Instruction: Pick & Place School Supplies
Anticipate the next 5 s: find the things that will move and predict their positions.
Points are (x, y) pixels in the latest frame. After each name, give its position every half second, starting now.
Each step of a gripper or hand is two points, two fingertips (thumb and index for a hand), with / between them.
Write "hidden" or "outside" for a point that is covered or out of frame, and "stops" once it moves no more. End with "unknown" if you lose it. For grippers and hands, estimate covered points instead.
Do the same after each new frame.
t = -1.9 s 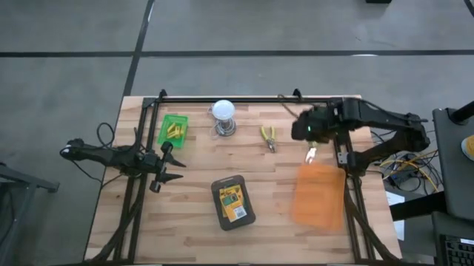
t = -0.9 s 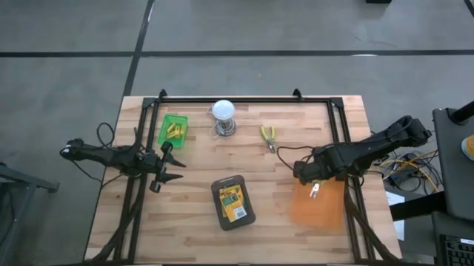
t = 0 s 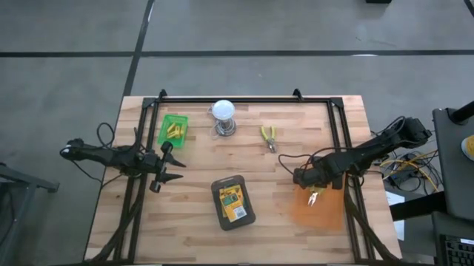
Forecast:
yellow-handled pliers: (269, 138) (269, 138) (269, 138) (269, 138) (269, 138) (269, 138) (269, 138) (269, 138) (269, 138) (270, 138) (271, 128)
robot's right gripper: (309, 185)/(312, 185) (308, 185)/(314, 186) (303, 169)/(308, 170) (298, 136)/(304, 139) (284, 117)/(291, 119) (272, 125)/(280, 126) (267, 127)/(275, 128) (268, 132)/(276, 132) (270, 133)/(274, 133) (271, 133)/(273, 133) (272, 122)/(275, 122)

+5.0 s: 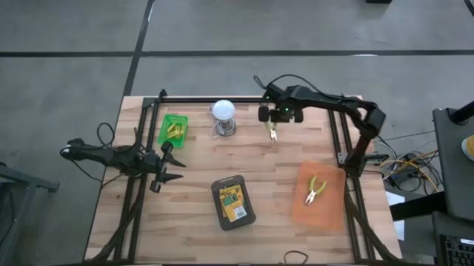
yellow-handled pliers: (271, 128) (283, 114) (298, 136) (308, 160) (314, 184) hidden hidden (318, 197) stops
robot's right gripper: (272, 122)/(275, 122) (286, 104)/(288, 105) (300, 125)/(302, 125) (314, 151)/(316, 151) (321, 176)/(324, 176) (326, 182)/(328, 183) (320, 186)/(323, 187) (320, 190)/(323, 190) (320, 190)/(325, 191) (321, 186)/(328, 187) (317, 173)/(324, 174)

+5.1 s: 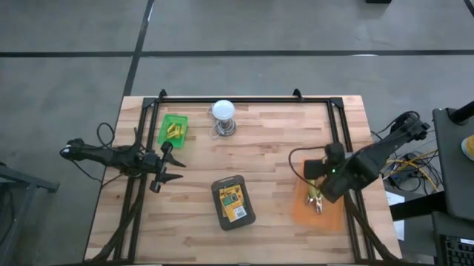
human hand: outside outside outside outside outside outside (301, 264)/(307, 258) (313, 260)/(318, 247) (323, 261)/(329, 245) (330, 262)/(337, 247) (324, 265)/(330, 258)
robot's right gripper: (312, 167)/(319, 167) (310, 135)/(315, 131) (303, 131)/(308, 124) (289, 128)/(292, 119) (275, 114)/(277, 106) (271, 92)/(273, 86) (266, 76)/(267, 71) (281, 71)/(282, 68) (291, 77)/(293, 74) (302, 81)/(303, 80) (291, 97)/(291, 94)

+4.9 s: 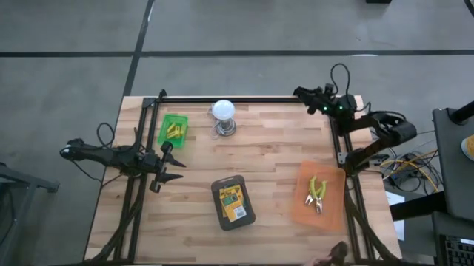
robot's right gripper: (297, 90)/(298, 88) (288, 112)/(288, 108) (294, 130)/(292, 125) (292, 144)/(290, 138) (296, 148)/(296, 142) (304, 149)/(304, 144) (309, 146)/(310, 141) stops

